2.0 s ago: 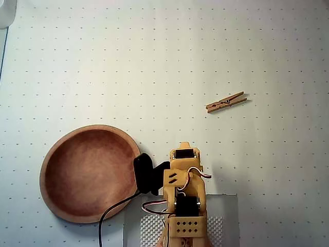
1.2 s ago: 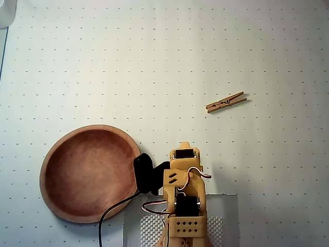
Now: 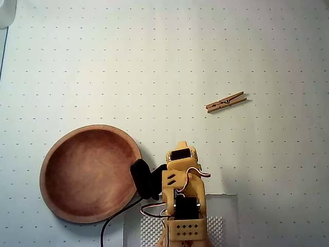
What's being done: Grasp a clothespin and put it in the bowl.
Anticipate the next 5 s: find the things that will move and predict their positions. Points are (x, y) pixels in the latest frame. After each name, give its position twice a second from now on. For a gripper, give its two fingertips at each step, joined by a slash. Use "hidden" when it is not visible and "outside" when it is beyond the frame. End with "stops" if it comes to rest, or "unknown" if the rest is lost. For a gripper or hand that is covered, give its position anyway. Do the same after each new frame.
gripper: (183, 143)/(183, 143) (186, 126)/(186, 126) (186, 108)/(186, 108) (190, 109)/(190, 109) (193, 117)/(192, 117) (208, 118)/(208, 118) (217, 107)/(217, 107) (214, 96)/(214, 96) (212, 100)/(212, 100) (210, 102)/(210, 102) (210, 103)/(199, 89)

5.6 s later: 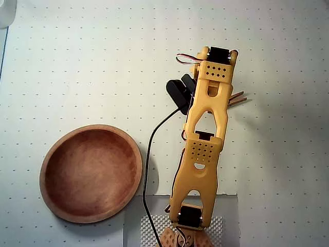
wooden clothespin: (226, 103) (226, 103) (226, 103) (226, 103) (226, 103) (228, 104) (230, 105) (226, 94) (222, 77) (211, 81) (187, 98)
gripper: (213, 102)/(195, 72) (221, 109)/(205, 79) (224, 113)/(208, 83) (222, 115)/(207, 86) (222, 115)/(207, 86) (222, 114)/(216, 102) (222, 114)/(220, 109) (217, 96)/(214, 92) (213, 88)/(209, 83) (209, 95)/(204, 91) (184, 116)/(178, 115)

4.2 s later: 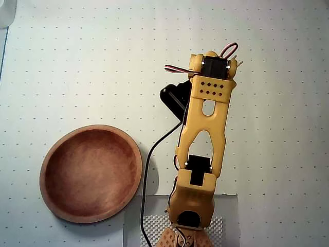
wooden clothespin: (222, 75) (205, 85) (175, 107) (153, 118) hidden hidden hidden hidden hidden hidden hidden
gripper: (214, 88)/(210, 83) (199, 103)/(193, 100) (178, 124)/(171, 124) (165, 133)/(158, 135) (138, 145)/(132, 149) (126, 158)/(121, 163) (117, 172)/(112, 176) (105, 167)/(101, 173) (99, 163)/(95, 168) (88, 167)/(85, 173) (87, 171)/(84, 176)

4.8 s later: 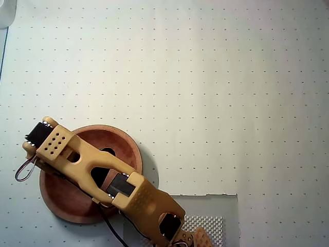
gripper: (86, 170)/(83, 176) (90, 174)/(87, 179) (91, 174)/(88, 180) (93, 172)/(78, 194) (92, 169)/(76, 191) (92, 136)/(71, 156) (111, 138)/(85, 155) (141, 134)/(112, 139) (166, 129)/(145, 109) (184, 127)/(175, 98) (191, 132)/(187, 102)

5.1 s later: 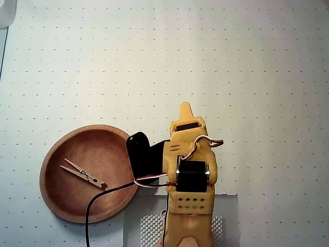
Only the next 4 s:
gripper: (191, 136)/(187, 106) (192, 124)/(190, 107) (192, 106)/(192, 106) (192, 95)/(192, 95) (191, 99)/(191, 99) (187, 120)/(187, 120) (186, 130)/(186, 130) (186, 146)/(186, 146) (186, 146)/(186, 146)

